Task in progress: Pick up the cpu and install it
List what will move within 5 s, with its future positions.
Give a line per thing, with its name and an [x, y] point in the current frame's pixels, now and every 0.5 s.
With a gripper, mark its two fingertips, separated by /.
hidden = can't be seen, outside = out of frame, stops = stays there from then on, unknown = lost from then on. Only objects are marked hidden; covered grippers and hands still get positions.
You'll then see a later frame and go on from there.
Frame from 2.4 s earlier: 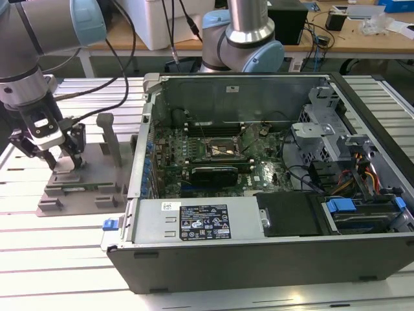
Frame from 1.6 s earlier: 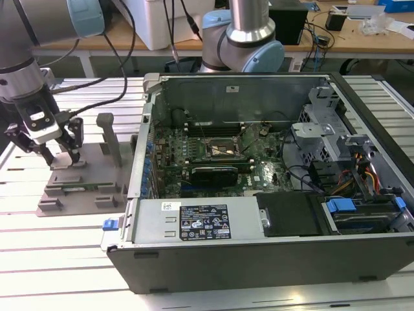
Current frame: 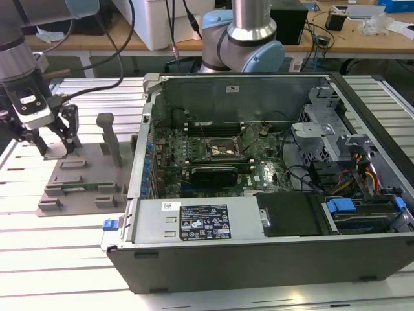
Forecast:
silver square CPU: [56, 151] [55, 149] [54, 147] [52, 145] [51, 144] [49, 141] [47, 138] [46, 134] [44, 131] [40, 125] [37, 118]
gripper: [69, 150]/[47, 152] [69, 149]/[46, 151] [67, 146]/[44, 148] [66, 144]/[43, 146] [66, 143]/[42, 145] [65, 141]/[41, 143] [63, 138]/[40, 140] [61, 134]/[37, 136] [59, 129]/[34, 131] [56, 124]/[31, 126] [53, 117]/[27, 119]

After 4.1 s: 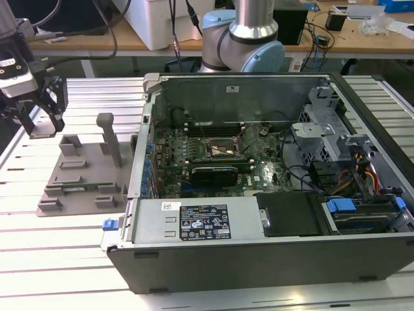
silver square CPU: [43, 130] [40, 123] [36, 117] [30, 109] [27, 102] [24, 99] [30, 97] [41, 96] [52, 95] [64, 95] [80, 95]
gripper: [58, 128]/[34, 130] [56, 123]/[30, 125] [52, 115]/[26, 117] [48, 107]/[21, 109] [45, 101]/[17, 103] [43, 96]/[15, 98] [43, 96]/[15, 98] [48, 96]/[20, 98] [64, 96]/[37, 98] [84, 96]/[57, 98] [96, 96]/[69, 98]

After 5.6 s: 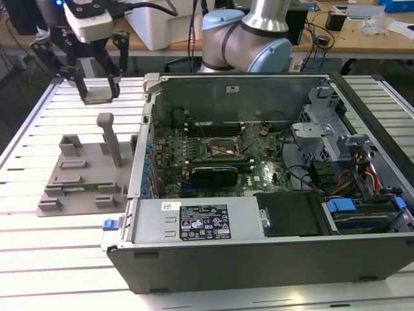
silver square CPU: [99, 95] [117, 95] [135, 95] [153, 94] [171, 94] [188, 98] [201, 101] [212, 104] [220, 107] [226, 110] [229, 113]
gripper: [117, 95]/[90, 97] [131, 95]/[105, 97] [148, 95]/[122, 97] [173, 95]/[147, 97] [188, 96]/[164, 97] [202, 99]/[178, 101] [215, 103]/[192, 104] [225, 106]/[202, 107] [232, 108]/[210, 110] [238, 111]/[216, 112] [239, 114]/[218, 115]

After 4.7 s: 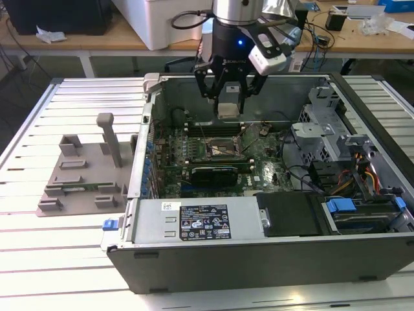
silver square CPU: [228, 111] [229, 114] [230, 117] [229, 119] [229, 120] [229, 121] stops
gripper: [238, 112]/[217, 113] [239, 115]/[218, 116] [239, 119]/[218, 120] [238, 122]/[218, 123] [238, 122]/[218, 123] stops

